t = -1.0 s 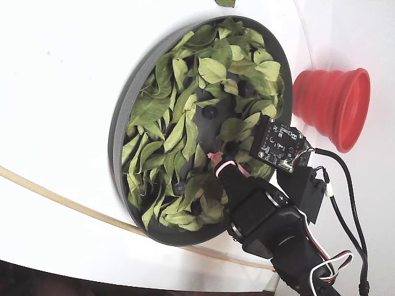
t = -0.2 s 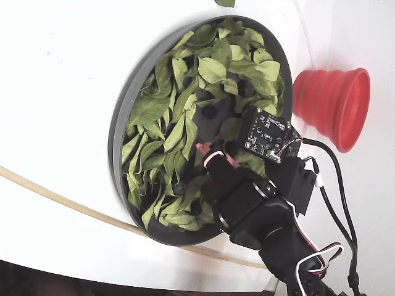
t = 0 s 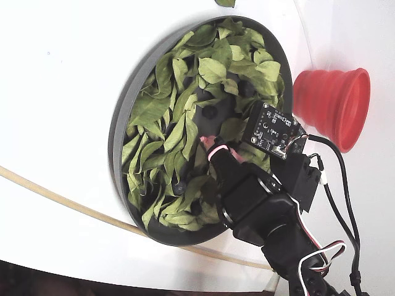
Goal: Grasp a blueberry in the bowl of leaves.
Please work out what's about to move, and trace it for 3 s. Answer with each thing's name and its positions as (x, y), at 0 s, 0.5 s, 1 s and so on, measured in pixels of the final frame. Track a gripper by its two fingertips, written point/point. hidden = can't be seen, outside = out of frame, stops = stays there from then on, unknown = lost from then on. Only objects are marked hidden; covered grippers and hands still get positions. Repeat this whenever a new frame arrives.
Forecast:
dark blueberry: (210, 112) (210, 112) (210, 112) (210, 111) (211, 107) (213, 104) (216, 101)
gripper: (225, 148)/(222, 145) (227, 136)/(220, 130) (224, 127)/(216, 119) (224, 123)/(216, 115) (218, 116)/(210, 109) (220, 111)/(215, 107) (221, 109)/(219, 106)

